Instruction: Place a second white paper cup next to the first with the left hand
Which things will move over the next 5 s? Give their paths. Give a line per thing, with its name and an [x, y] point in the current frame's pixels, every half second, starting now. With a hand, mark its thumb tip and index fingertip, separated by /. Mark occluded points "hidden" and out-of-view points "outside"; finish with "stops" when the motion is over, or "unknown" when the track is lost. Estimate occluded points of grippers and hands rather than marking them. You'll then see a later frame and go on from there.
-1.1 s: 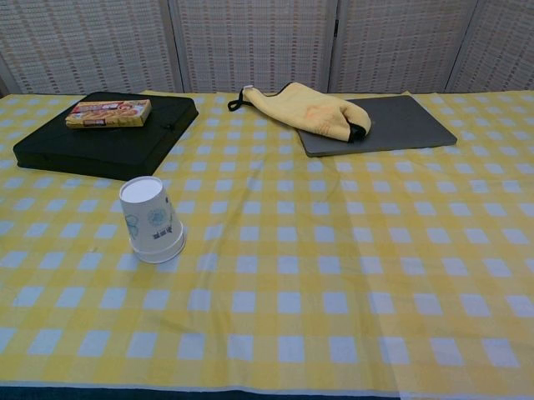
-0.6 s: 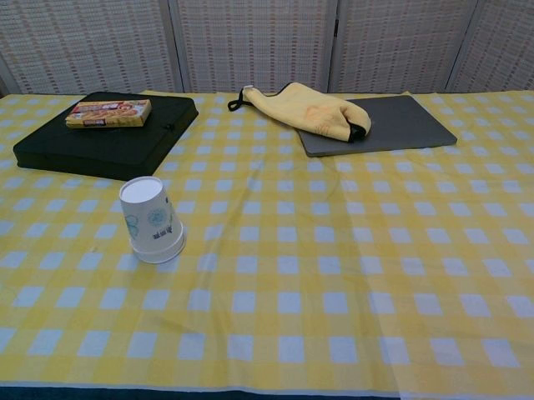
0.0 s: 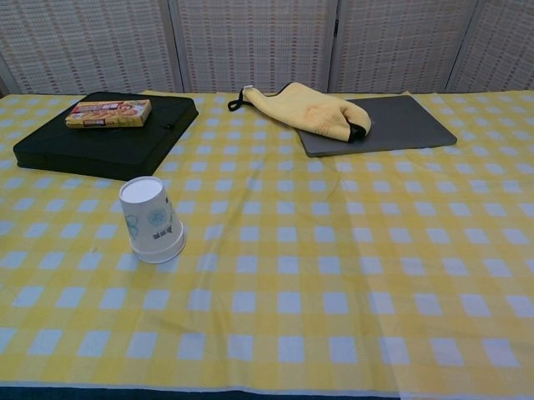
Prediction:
white paper cup with blue print: [151, 217] [151, 217] [151, 217] [151, 217] [151, 217] [151, 217] [151, 217] [152, 217] [139, 199] [99, 159] [69, 169]
left robot hand: outside outside [19, 214]/[63, 146] [63, 211]/[122, 148] [113, 214]/[167, 161] [124, 215]/[171, 173] [123, 212]/[161, 178] [129, 212]/[162, 182] [114, 193]/[148, 162] [69, 152]/[106, 118] [38, 163]/[73, 130]

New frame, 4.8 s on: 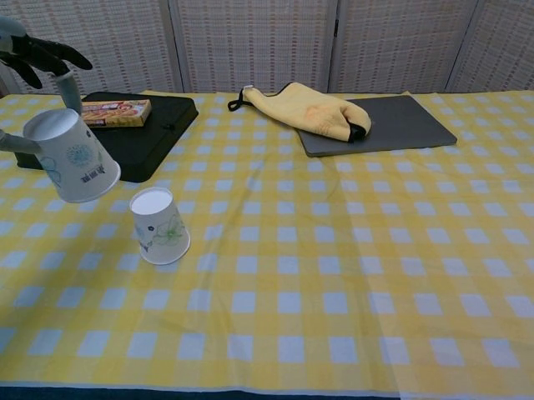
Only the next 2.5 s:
white paper cup with blue print: [72, 156] [64, 189] [71, 218] [79, 223] stops
left robot hand: [40, 149]/[77, 115] [35, 184]/[67, 153] [42, 213]/[72, 183] [45, 217]/[89, 156] outside outside

